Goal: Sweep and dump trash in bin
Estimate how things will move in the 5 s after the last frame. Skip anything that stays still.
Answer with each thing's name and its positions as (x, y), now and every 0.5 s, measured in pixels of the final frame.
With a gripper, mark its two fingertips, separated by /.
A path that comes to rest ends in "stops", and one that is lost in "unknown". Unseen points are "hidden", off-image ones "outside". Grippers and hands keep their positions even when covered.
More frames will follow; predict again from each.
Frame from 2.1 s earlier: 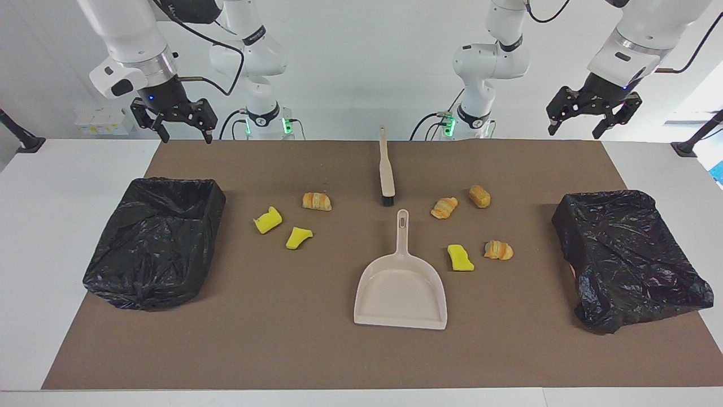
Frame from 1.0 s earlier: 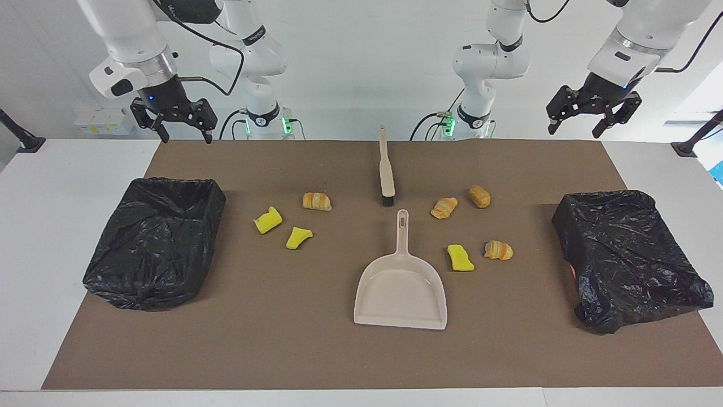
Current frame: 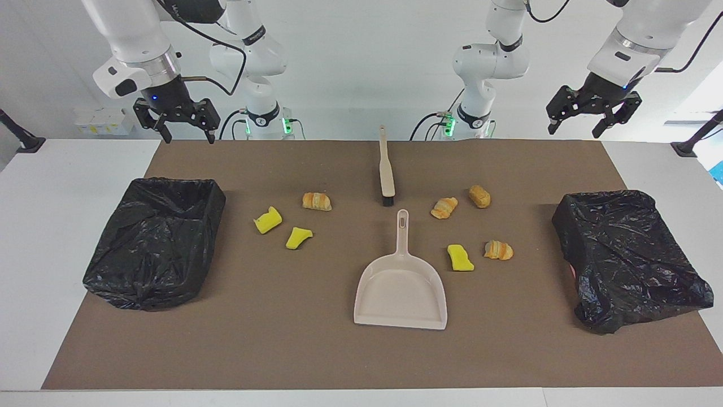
robot's left gripper: (554, 131)/(595, 134) (554, 131)/(595, 134) (554, 131)/(595, 134) (554, 131)/(595, 134) (516, 125)/(555, 131) (455, 120)/(489, 124) (408, 131)/(439, 134) (382, 134)/(410, 138) (374, 142)/(400, 145) (375, 148)/(397, 150) (383, 151)/(390, 151)
robot's right gripper: (176, 142)/(216, 142) (184, 157)/(224, 155) (217, 169)/(255, 165) (271, 173)/(307, 168) (302, 194)/(337, 188) (311, 216)/(346, 211) (356, 233)/(389, 229) (384, 239)/(415, 235) (389, 240)/(412, 237) (389, 244)/(400, 243) (369, 243)/(380, 240)

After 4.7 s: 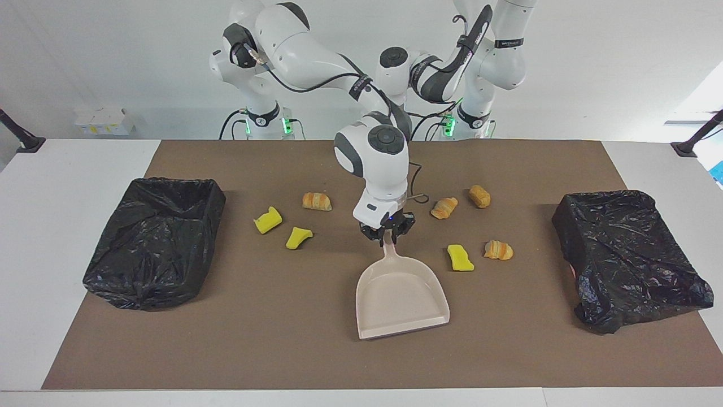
beige dustpan: (400, 291) (393, 290) (371, 275) (349, 249) (353, 225) (354, 225) (361, 223) (369, 221) (372, 220) stops
beige hand brush: hidden (387, 170) (406, 176) (444, 184) (491, 180) (487, 181) (470, 185) (449, 189) (414, 188) (402, 188) (424, 199)
small croissant: (444, 208) (444, 208) (444, 208) (444, 208) (444, 208) (444, 208) (438, 211) (429, 216) (408, 225) (398, 228) (392, 234)
brown oval bread roll: (480, 197) (480, 197) (480, 197) (480, 197) (480, 197) (479, 197) (464, 200) (443, 204) (402, 207) (381, 207) (377, 205)
robot's left gripper: (377, 149)/(395, 151) (384, 151)/(391, 152) (413, 157)/(421, 155) (461, 164)/(468, 160) (474, 161)/(480, 157) (469, 159)/(475, 155) (442, 166)/(448, 163) (422, 168)/(428, 167) (406, 165)/(413, 164) (393, 161)/(400, 162) (412, 171)/(419, 171)
robot's right gripper: (383, 245)/(394, 243) (355, 243)/(366, 238) (312, 226)/(320, 218) (300, 217)/(303, 207) (314, 219)/(315, 210) (315, 221)/(315, 212) (326, 223)/(326, 213) (332, 221)/(331, 212) stops

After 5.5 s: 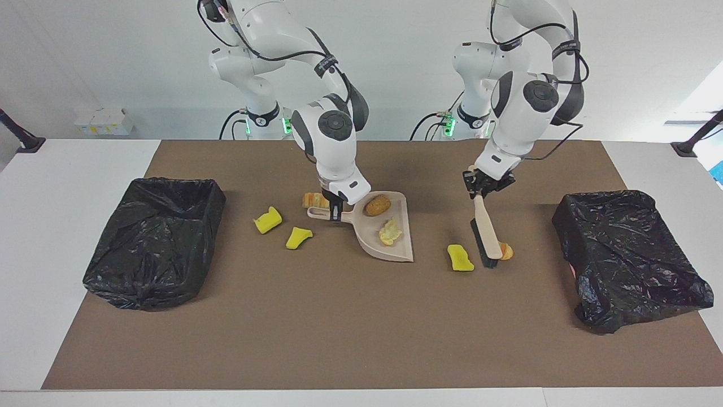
beige dustpan: (376, 223) (376, 223) (376, 223) (379, 222) (383, 222) (384, 222) (384, 222) (381, 220) (372, 218) (363, 216) (363, 215)
beige hand brush: (483, 226) (522, 243) (539, 252) (498, 250) (437, 228) (420, 220) (422, 215) (439, 207) (453, 202) (451, 201) (432, 196)
small croissant: (390, 232) (388, 231) (389, 231) (392, 231) (393, 230) (385, 226) (383, 224) (381, 223) (374, 221) (366, 219) (365, 217)
orange striped croissant: (498, 250) (498, 250) (498, 250) (476, 245) (435, 227) (429, 225) (429, 225) (429, 225) (429, 225) (429, 225) (417, 221)
yellow and green sponge piece: (460, 258) (460, 258) (460, 258) (460, 258) (421, 238) (403, 235) (404, 240) (403, 239) (395, 236) (386, 235) (386, 234)
robot's left gripper: (472, 197)/(480, 197) (526, 221)/(534, 220) (516, 225)/(524, 225) (471, 217)/(480, 218) (439, 201)/(447, 203) (413, 191)/(421, 192) (419, 184)/(427, 185) (443, 182)/(451, 182) (443, 177)/(450, 176) (443, 176)/(450, 176) (428, 173)/(435, 173)
robot's right gripper: (336, 222)/(337, 213) (336, 222)/(337, 213) (337, 222)/(338, 213) (341, 220)/(342, 211) (344, 218)/(345, 209) (344, 218)/(345, 210) (344, 218)/(345, 210) (340, 220)/(341, 211) (334, 220)/(335, 211) (323, 213)/(323, 204) (324, 211)/(325, 202)

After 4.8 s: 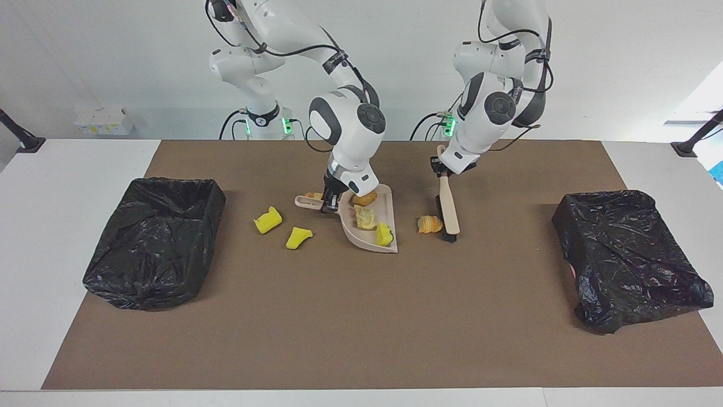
beige dustpan: (361, 215) (366, 216) (368, 217) (369, 219) (359, 218) (308, 216) (268, 217) (161, 207) (123, 195) (112, 189) (126, 188)
beige hand brush: (447, 200) (410, 189) (394, 184) (423, 182) (420, 169) (404, 157) stops
small croissant: (365, 217) (366, 218) (366, 218) (366, 221) (357, 222) (306, 221) (267, 222) (159, 210) (135, 199) (157, 203) (168, 208)
brown oval bread roll: (364, 197) (368, 197) (371, 198) (374, 200) (363, 198) (314, 195) (276, 194) (173, 183) (153, 176) (180, 185) (195, 194)
orange striped croissant: (429, 225) (399, 216) (385, 211) (385, 214) (377, 212) (329, 208) (290, 208) (187, 200) (161, 195) (180, 203) (191, 209)
yellow and green sponge piece: (384, 234) (389, 234) (391, 234) (391, 239) (381, 239) (333, 237) (292, 238) (180, 230) (160, 226) (181, 230) (184, 230)
robot's left gripper: (440, 176)/(448, 176) (399, 160)/(406, 161) (393, 159)/(401, 160) (415, 157)/(423, 157) (405, 141)/(412, 140) (393, 138)/(400, 138) (393, 139)/(400, 139) (390, 143)/(408, 142) (391, 169)/(419, 168) (440, 197)/(472, 198) (520, 163)/(560, 164)
robot's right gripper: (323, 212)/(324, 203) (328, 211)/(329, 202) (331, 212)/(332, 204) (328, 214)/(330, 206) (301, 217)/(303, 207) (244, 222)/(246, 211) (173, 223)/(176, 212) (96, 205)/(101, 194) (63, 178)/(68, 168) (58, 167)/(61, 155) (56, 165)/(60, 154)

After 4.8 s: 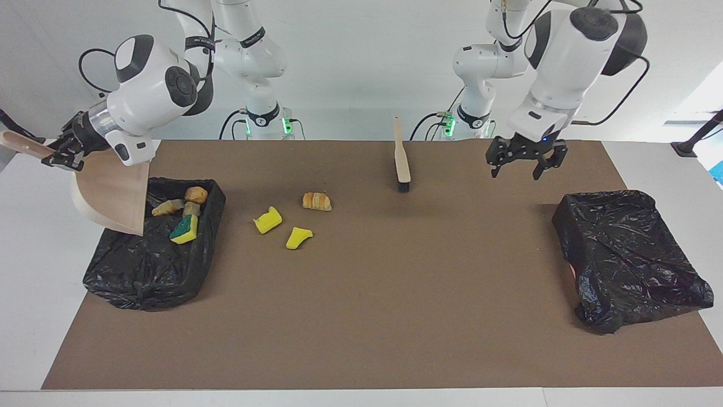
beige dustpan: (102, 184) (162, 194) (188, 208) (223, 218) (313, 227) (394, 234) (405, 258) (413, 267) stops
robot's left gripper: (488, 179)/(525, 181) (541, 149)/(583, 149) (565, 146)/(609, 147) (570, 143)/(614, 145) (563, 139)/(606, 142) (569, 138)/(612, 140) (568, 137)/(611, 139) (562, 134)/(604, 137) (562, 133)/(604, 136) (561, 133)/(604, 135) (532, 139)/(573, 142)
robot's right gripper: (47, 163)/(50, 151) (100, 178)/(105, 167) (150, 180)/(161, 173) (241, 179)/(253, 175) (335, 171)/(346, 169) (395, 201)/(406, 200) (402, 224)/(413, 224) (389, 217)/(422, 215) (325, 216)/(361, 207) (220, 233)/(261, 224) (162, 198)/(208, 194)

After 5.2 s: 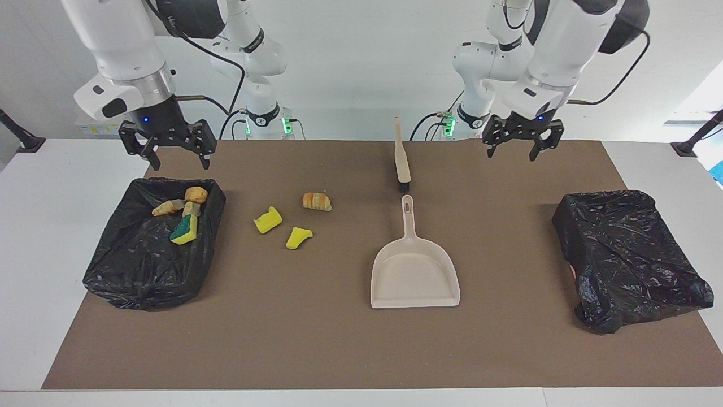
beige dustpan: (415, 268) (415, 268) (415, 268) (415, 268) (415, 268) (415, 268) (399, 269) (414, 269) (416, 263) (425, 251) (435, 240)
robot's left gripper: (495, 154)/(534, 157) (427, 190)/(461, 192) (401, 221)/(432, 221) (400, 219)/(431, 220) (396, 214)/(422, 216) (402, 213)/(419, 214) (409, 213)/(420, 216) (445, 217)/(454, 223) (468, 220)/(475, 229) (488, 222)/(492, 232) (491, 220)/(493, 229)
robot's right gripper: (160, 168)/(205, 167) (168, 152)/(209, 153) (168, 153)/(209, 153) (168, 153)/(209, 153) (168, 153)/(209, 153) (181, 151)/(221, 151) (236, 155)/(272, 149) (283, 163)/(314, 152) (331, 156)/(362, 150) (366, 143)/(396, 141) (383, 142)/(410, 143)

